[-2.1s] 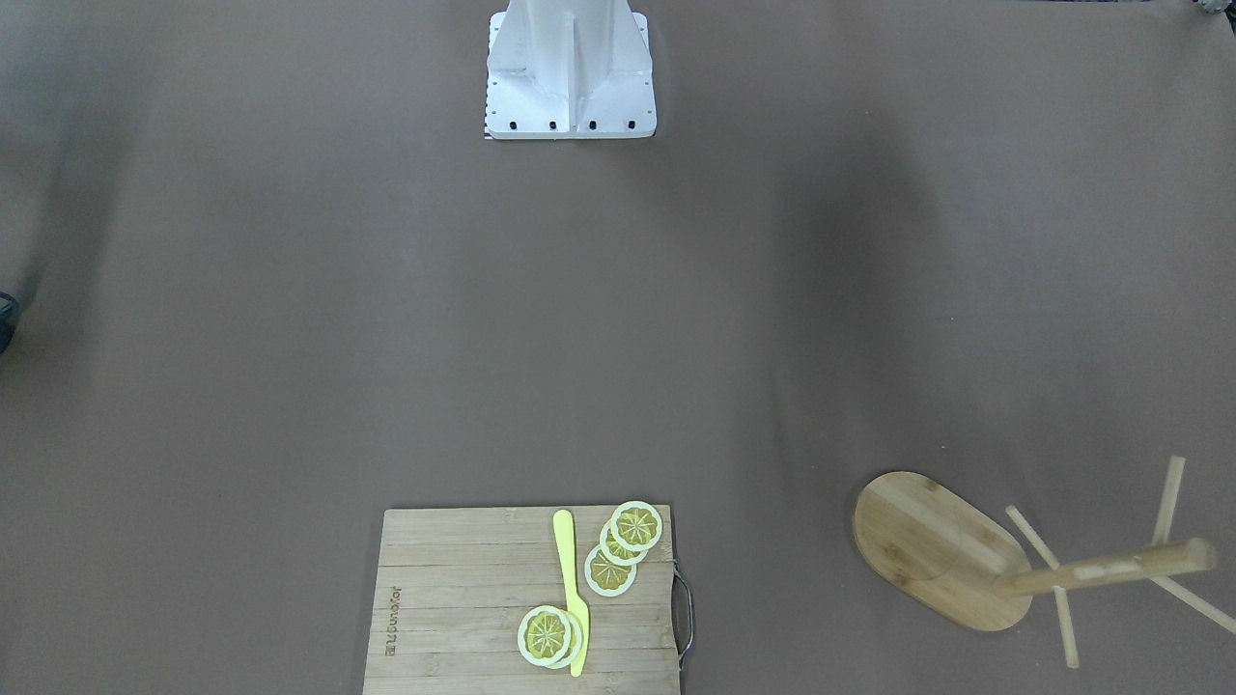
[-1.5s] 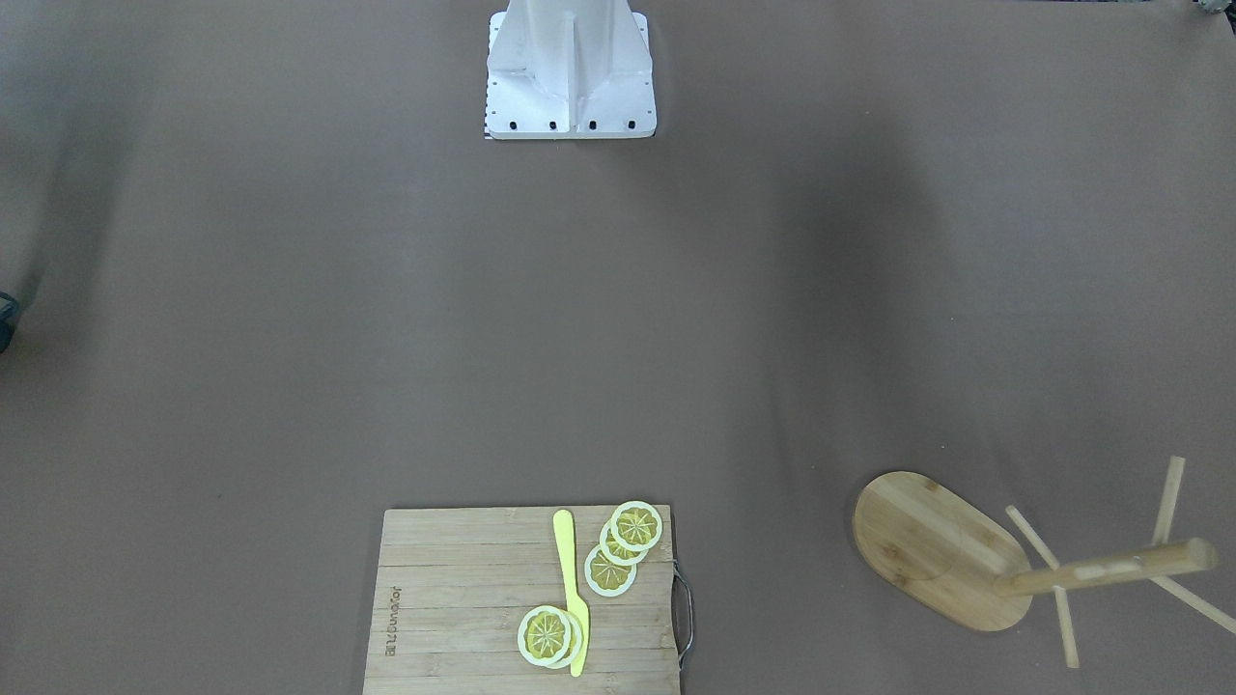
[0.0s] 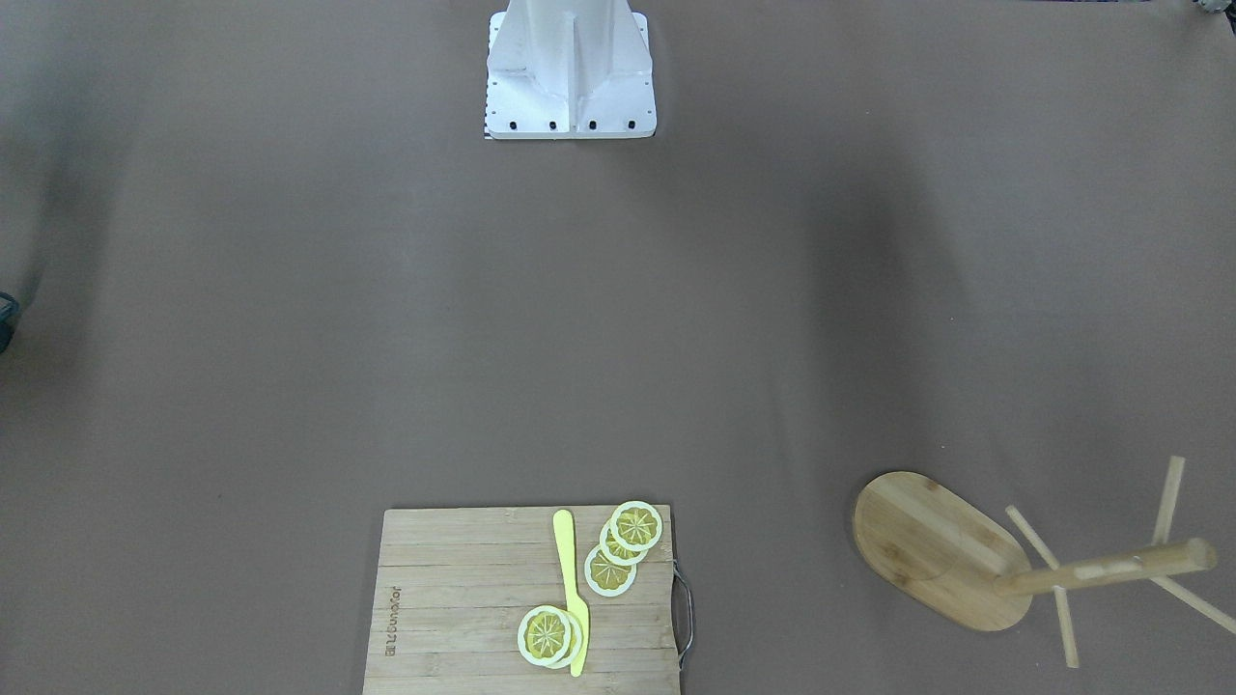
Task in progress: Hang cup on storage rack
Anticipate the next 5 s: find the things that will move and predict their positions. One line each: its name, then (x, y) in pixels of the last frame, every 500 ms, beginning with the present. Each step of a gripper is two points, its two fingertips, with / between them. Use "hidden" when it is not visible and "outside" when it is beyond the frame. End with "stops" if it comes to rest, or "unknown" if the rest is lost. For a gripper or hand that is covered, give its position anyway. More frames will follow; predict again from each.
blue mug: (4, 322) (4, 322) (4, 322) (4, 322) (3, 325) (1, 328) (15, 332) (100, 344) (185, 355) (281, 363) (445, 352)
robot's right gripper: outside outside outside outside outside outside outside outside (70, 336)/(68, 334) (251, 326)/(249, 324) (426, 287)/(425, 285)

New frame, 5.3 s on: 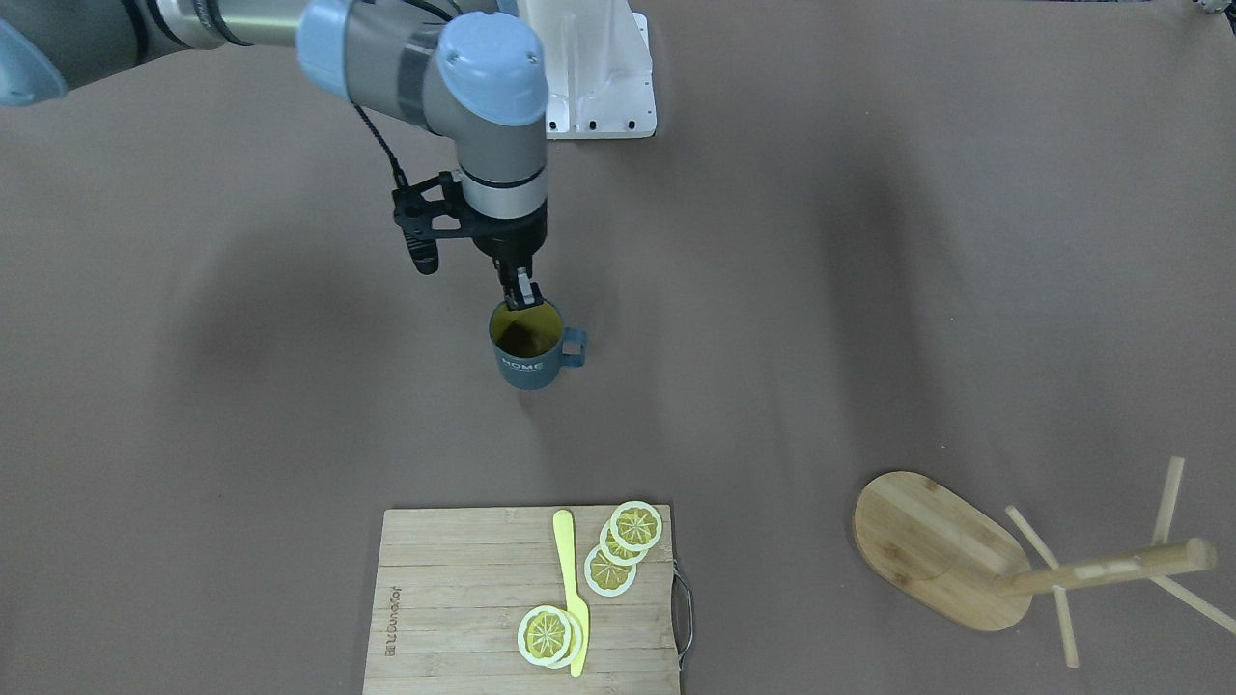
blue mug: (531, 346) (565, 339) (599, 333) stops
robot's left gripper: outside outside outside outside outside outside/(1196, 262) (1075, 316)/(1010, 261) (923, 334)/(867, 277) (796, 332)/(745, 280) (759, 333)/(708, 285) (739, 351)/(690, 307)
robot's right gripper: (506, 305)/(505, 302) (582, 306)/(581, 303) (592, 297)/(591, 295) (590, 302)/(588, 295) (567, 321)/(553, 286) (380, 356)/(342, 302) (201, 380)/(137, 335) (33, 357)/outside outside outside outside

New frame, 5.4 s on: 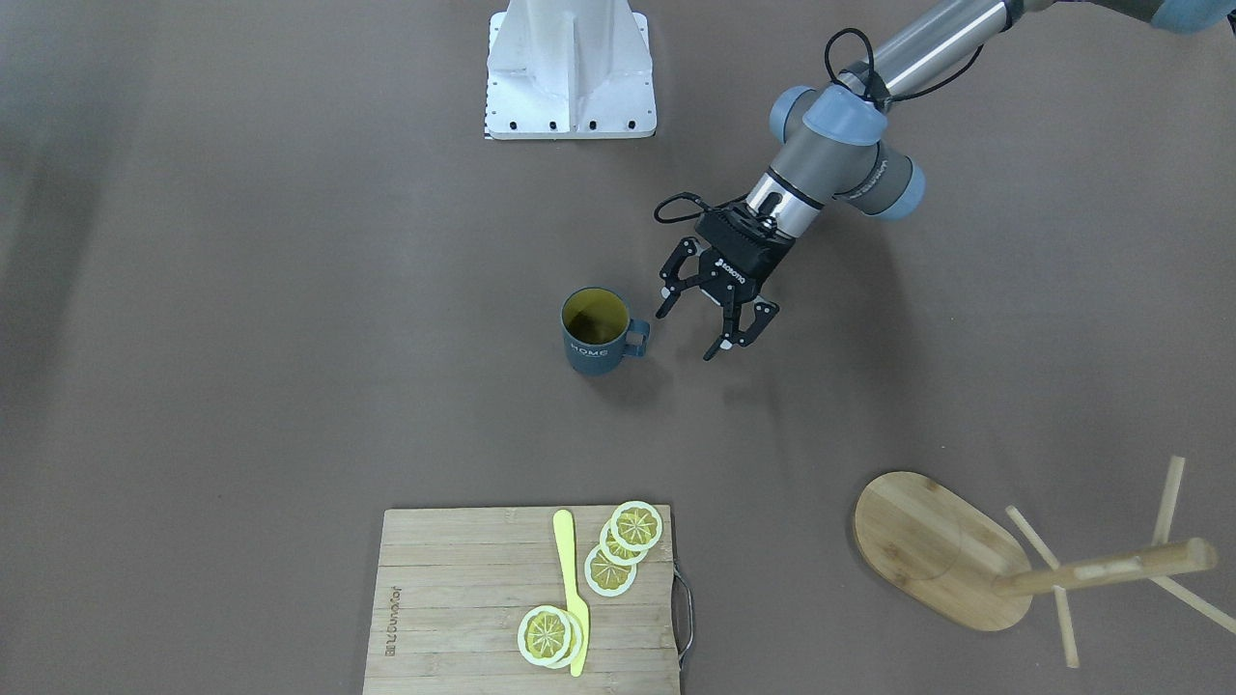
robot's left gripper: (705, 358)/(662, 320) (672, 340)/(634, 305) (658, 338)/(630, 311) (651, 343)/(625, 320) (658, 353)/(633, 331) (653, 354)/(631, 334) (638, 357)/(622, 342) (638, 358)/(624, 346) (636, 357)/(626, 348) (633, 354)/(628, 350) (637, 359)/(634, 357)

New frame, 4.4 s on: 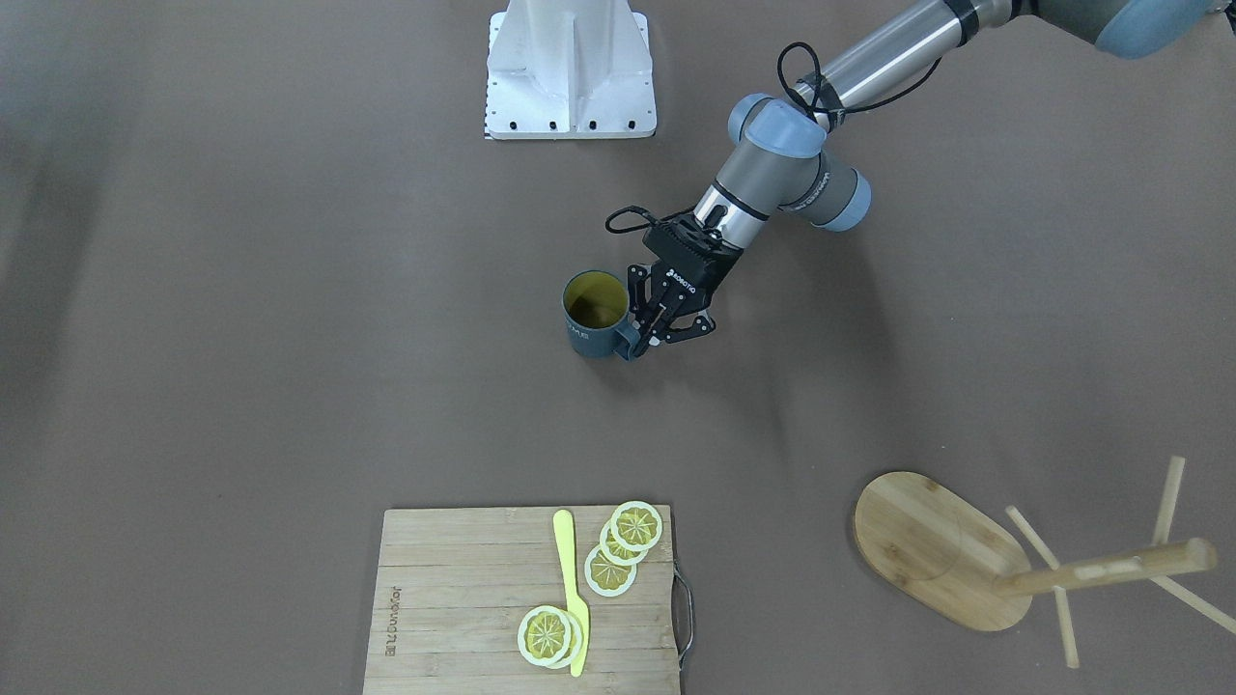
blue mug: (599, 315) (601, 319) (610, 329) (618, 339) (631, 350) (705, 390) (808, 445) (944, 518) (1012, 556) (1037, 567) (1051, 569)
robot's left gripper: (633, 355)/(627, 349) (635, 358)/(633, 356) (646, 370)/(644, 368) (646, 369)/(643, 367) (636, 357)/(634, 356) (674, 381)/(673, 381) (756, 435)/(757, 436) (864, 494)/(866, 496) (933, 535)/(936, 537) (953, 547)/(956, 549) (973, 548)/(976, 550)

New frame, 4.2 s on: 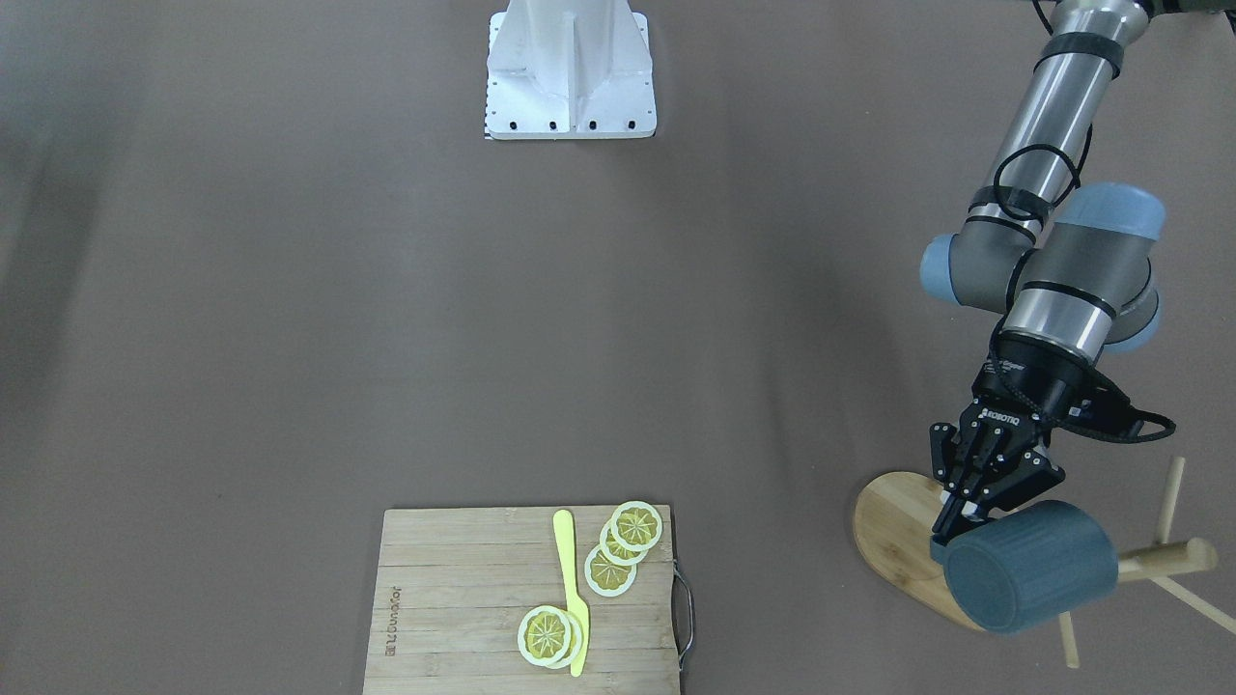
blue mug: (1027, 566) (1041, 568) (1055, 570) (1066, 572) stops
robot's left gripper: (941, 544)/(945, 545) (960, 547)/(964, 549) (976, 549)/(979, 550) (978, 545)/(984, 548) (961, 520)/(1012, 543) (961, 487)/(1025, 511) (967, 431)/(1025, 446) (948, 344)/(990, 337) (975, 297)/(972, 244) (1070, 328)/(1019, 266) (1143, 368)/(1066, 318)

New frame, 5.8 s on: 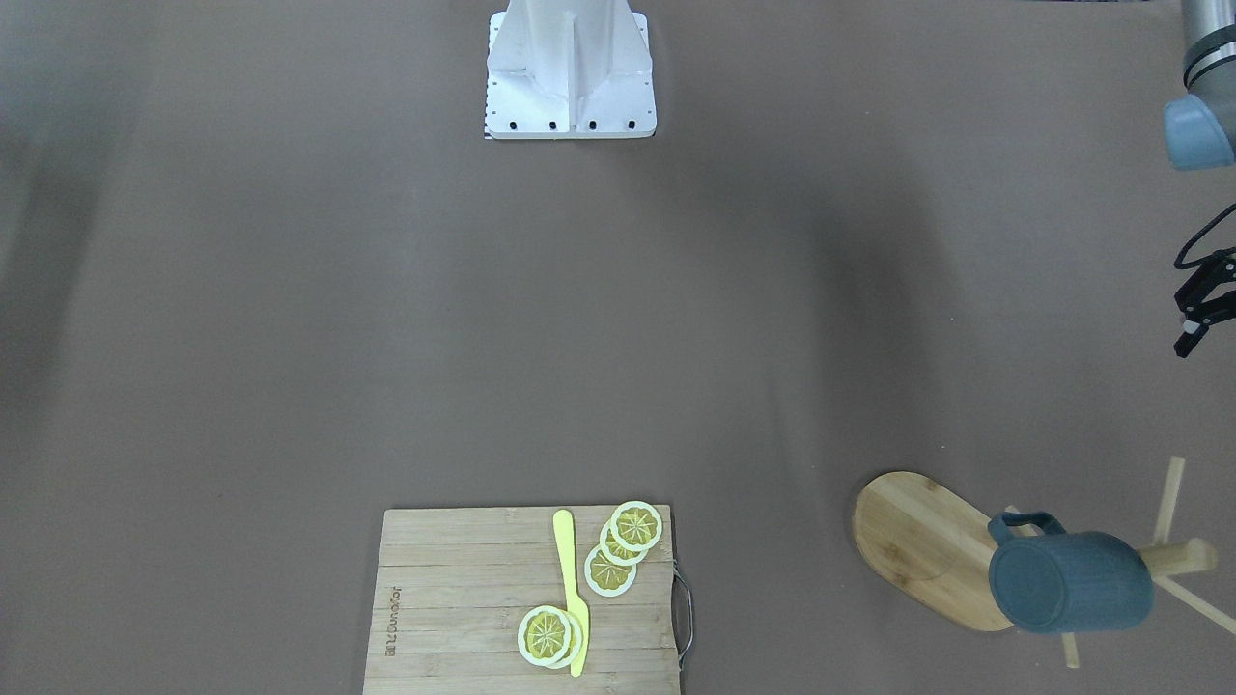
robot's left gripper: outside/(1179, 358) outside outside outside/(1219, 304) outside outside outside outside stops

